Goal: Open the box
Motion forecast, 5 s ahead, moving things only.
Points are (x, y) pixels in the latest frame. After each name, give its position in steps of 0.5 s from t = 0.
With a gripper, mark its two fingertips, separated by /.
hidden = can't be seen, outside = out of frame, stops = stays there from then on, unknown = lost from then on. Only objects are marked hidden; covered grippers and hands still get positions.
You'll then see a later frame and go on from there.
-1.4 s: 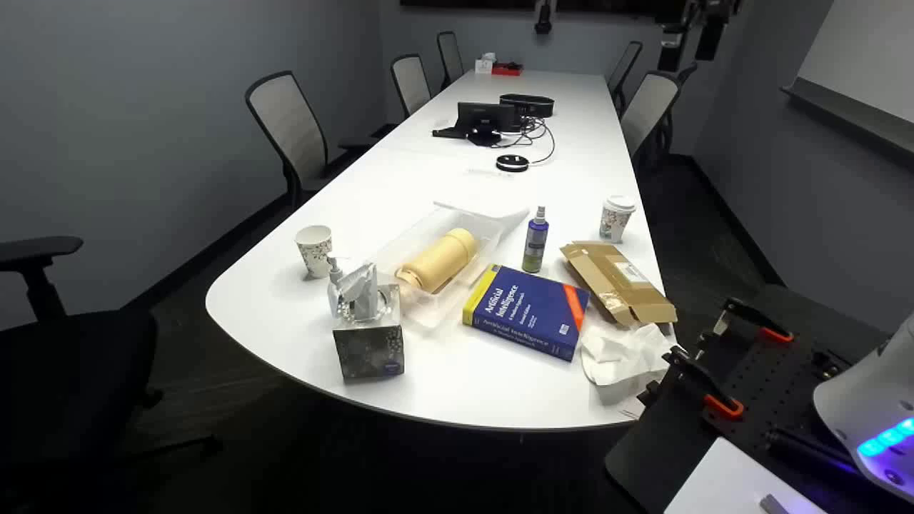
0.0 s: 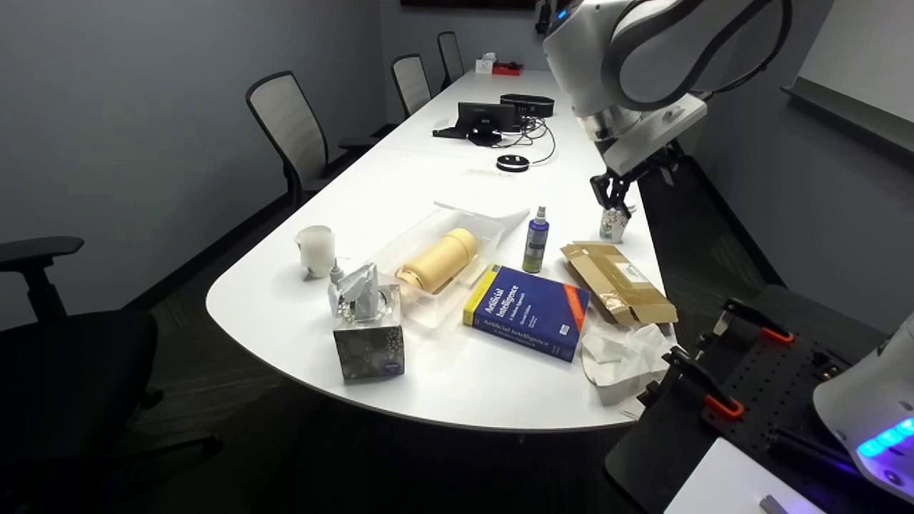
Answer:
brown cardboard box: (617, 284) (617, 284) (617, 284) (617, 284) (617, 284) (618, 284) (620, 284) (616, 279) (614, 272) (620, 267) (627, 261)
gripper: (668, 185)/(627, 215) (663, 192)/(624, 222) (632, 222)/(602, 253) (606, 235)/(582, 265) (598, 247)/(576, 276) (598, 255)/(582, 278) (598, 266)/(594, 271) (597, 248)/(596, 249) (609, 230)/(607, 231) (622, 230)/(620, 230) (638, 218)/(636, 219)

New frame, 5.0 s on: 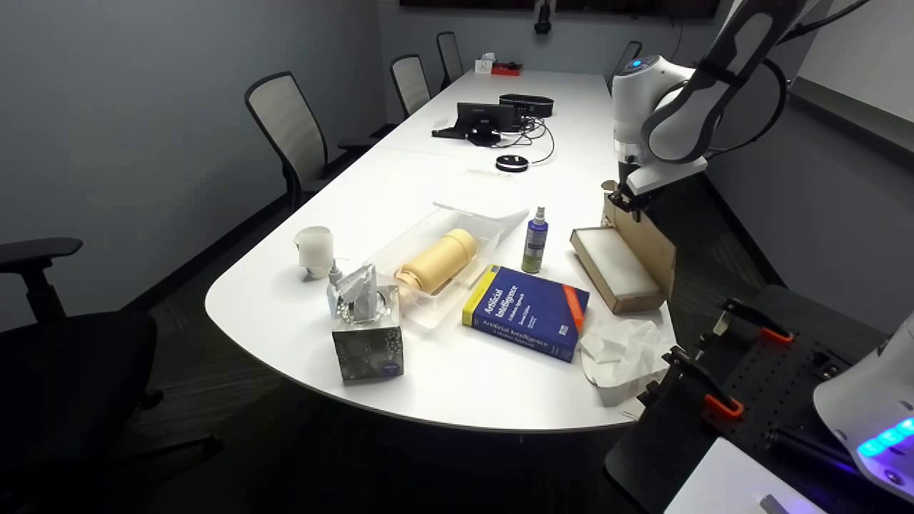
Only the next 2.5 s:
brown cardboard box: (627, 261) (626, 257) (628, 256) (623, 260) (612, 272) (608, 276)
gripper: (638, 218)/(636, 219) (638, 209)/(636, 209) (642, 208)/(641, 208) (641, 209)/(636, 210) (645, 200)/(623, 205) (653, 167)/(622, 183)

